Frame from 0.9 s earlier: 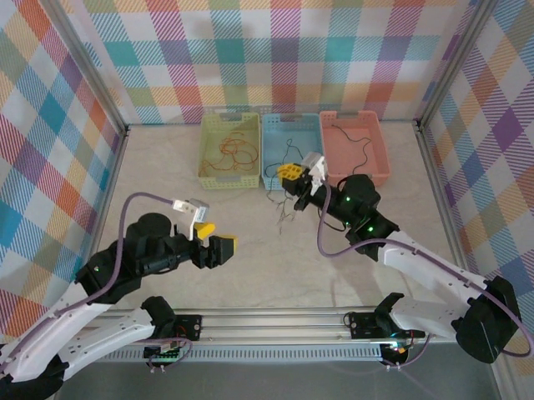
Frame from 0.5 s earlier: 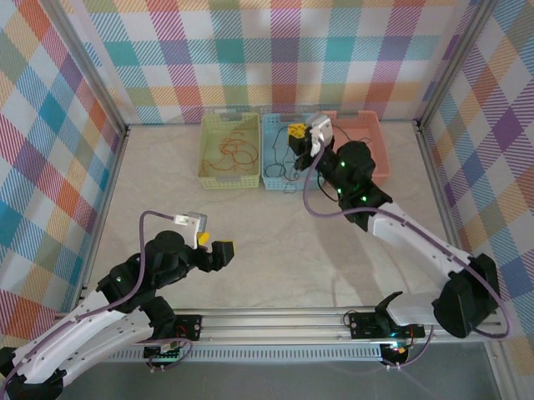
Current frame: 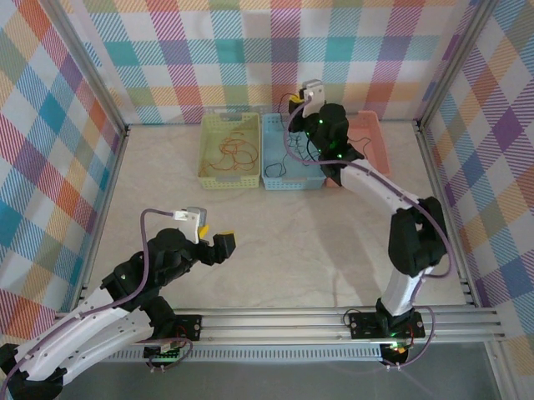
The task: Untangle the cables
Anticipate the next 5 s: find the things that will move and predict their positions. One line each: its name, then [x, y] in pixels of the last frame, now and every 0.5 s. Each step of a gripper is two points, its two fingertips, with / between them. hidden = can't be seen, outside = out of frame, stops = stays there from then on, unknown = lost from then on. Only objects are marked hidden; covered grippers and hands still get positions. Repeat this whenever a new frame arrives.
long black cable: [290, 145] [291, 152] stops
robot's left gripper: [209, 226]/[233, 232] [209, 227]/[233, 234] [209, 228]/[233, 235] [192, 221]/[220, 224] [166, 205]/[200, 203] [161, 205]/[191, 203] [155, 202]/[184, 196] [156, 200]/[184, 194] [154, 201]/[181, 196] [166, 199]/[193, 196] [174, 200]/[202, 199]
robot's right gripper: [292, 98]/[293, 97] [303, 114]/[303, 114] [292, 137]/[304, 136] [310, 154]/[326, 151] [341, 193]/[371, 190] [361, 202]/[391, 206] [366, 196]/[395, 201] [364, 192]/[393, 196] [357, 196]/[385, 198] [356, 191]/[384, 193] [354, 190]/[382, 191]

